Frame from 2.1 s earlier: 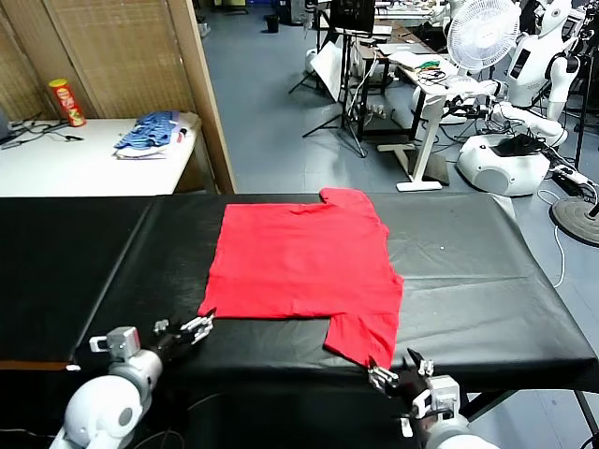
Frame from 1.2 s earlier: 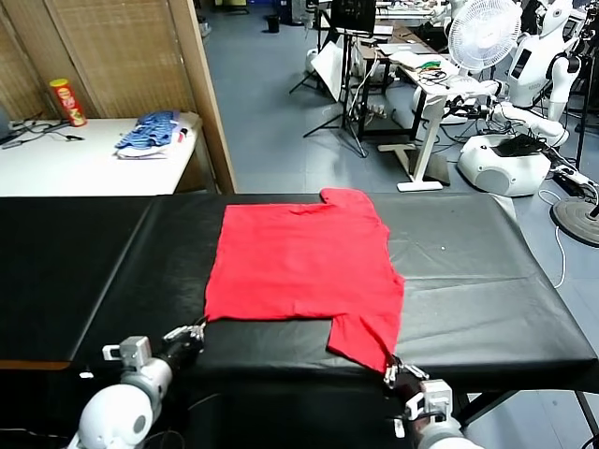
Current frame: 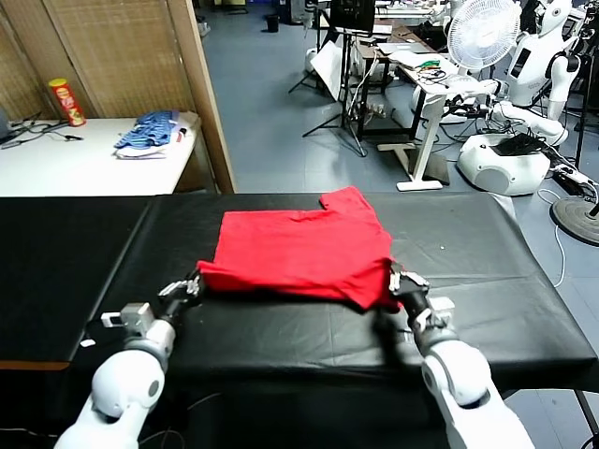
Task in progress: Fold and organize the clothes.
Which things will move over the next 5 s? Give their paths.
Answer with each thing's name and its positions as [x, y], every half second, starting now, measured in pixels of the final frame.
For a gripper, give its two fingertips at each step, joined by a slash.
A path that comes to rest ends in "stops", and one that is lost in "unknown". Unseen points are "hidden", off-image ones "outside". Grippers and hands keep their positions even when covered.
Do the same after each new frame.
red T-shirt: [305, 252] [305, 249] [305, 249] [305, 250] [305, 256] [307, 273] [305, 288] [303, 297] stops
robot's left gripper: [200, 269]/[203, 269] [205, 269]/[209, 269] [196, 286]/[228, 286] [212, 287]/[233, 286] [222, 295]/[225, 296] [211, 319]/[214, 320] [201, 333]/[205, 334] [176, 330]/[213, 339] [188, 254]/[221, 256] [203, 243]/[232, 243] [211, 249]/[230, 249]
robot's right gripper: [389, 252]/[386, 253] [384, 258]/[373, 260] [406, 280]/[374, 287] [397, 286]/[376, 290] [396, 291]/[393, 292] [404, 317]/[400, 318] [407, 345]/[392, 348] [426, 303]/[388, 309] [412, 241]/[380, 245] [392, 225]/[363, 228] [373, 228]/[357, 228]

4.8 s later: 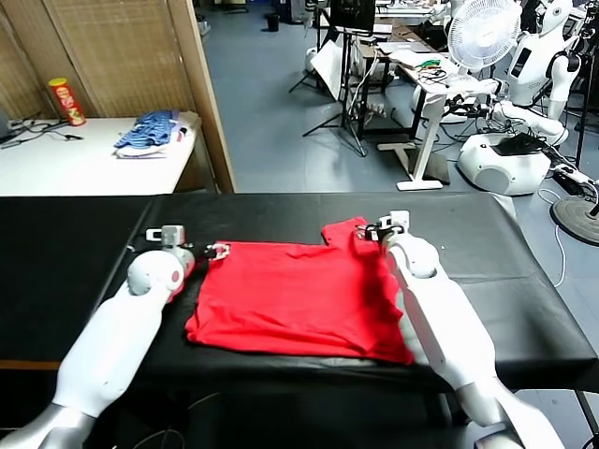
red T-shirt: [303, 297] [300, 294] [297, 291] [295, 289] [294, 296] [294, 303] [294, 306] [294, 306] [293, 303] [291, 298] [290, 297]
robot's left gripper: [204, 248]/[232, 247] [222, 245]/[225, 245] [209, 232]/[212, 232] [195, 249]/[198, 250] [195, 271]/[197, 272] [196, 298]/[199, 299] [177, 278]/[207, 285] [196, 274]/[227, 273] [209, 273]/[221, 271] [204, 259]/[207, 260] [187, 264]/[217, 263]
robot's right gripper: [382, 222]/[356, 224] [364, 222]/[362, 222] [372, 214]/[370, 214] [388, 243]/[385, 243] [383, 274]/[381, 275] [383, 294]/[380, 295] [415, 276]/[383, 279] [406, 266]/[375, 267] [387, 268]/[374, 268] [380, 265]/[374, 265] [410, 267]/[378, 268]

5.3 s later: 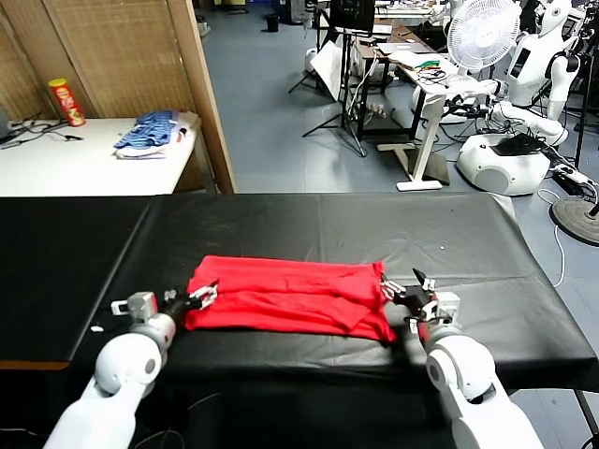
red T-shirt: [290, 297] [284, 296] [251, 295] [237, 293] [265, 292] [278, 291] [278, 292] [278, 290] [283, 289] [260, 287] [238, 284]
robot's left gripper: [189, 280]/[220, 277] [207, 291]/[217, 291] [164, 286]/[168, 286] [180, 276]/[184, 277] [262, 273]/[266, 274] [286, 271]/[293, 271] [279, 262]/[310, 258] [221, 263]/[254, 262] [220, 277]/[249, 271] [233, 286]/[251, 276] [236, 283]/[239, 282]
robot's right gripper: [413, 268]/[380, 269] [411, 263]/[377, 266] [418, 261]/[382, 264] [417, 269]/[382, 271] [417, 271]/[382, 273] [406, 270]/[371, 273] [365, 263]/[332, 268] [327, 268]/[297, 284] [344, 259]/[312, 272] [359, 246]/[324, 255] [381, 254]/[345, 261]

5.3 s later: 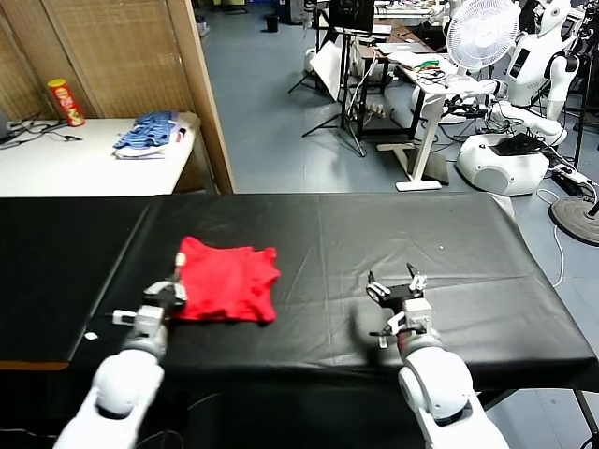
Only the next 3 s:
red T-shirt: [225, 283] [229, 286] [232, 290] [235, 291] [238, 292] [265, 289] [276, 288]
robot's left gripper: [197, 275]/[201, 276] [108, 241]/[112, 242] [221, 268]/[225, 269] [277, 264]/[311, 279] [254, 263]/[290, 277] [224, 270]/[261, 279] [194, 289]/[230, 294]
robot's right gripper: [404, 261]/[367, 267] [404, 263]/[367, 268] [398, 269]/[362, 275] [341, 293]/[310, 298] [298, 292]/[277, 294] [324, 273]/[319, 276] [380, 263]/[345, 279]

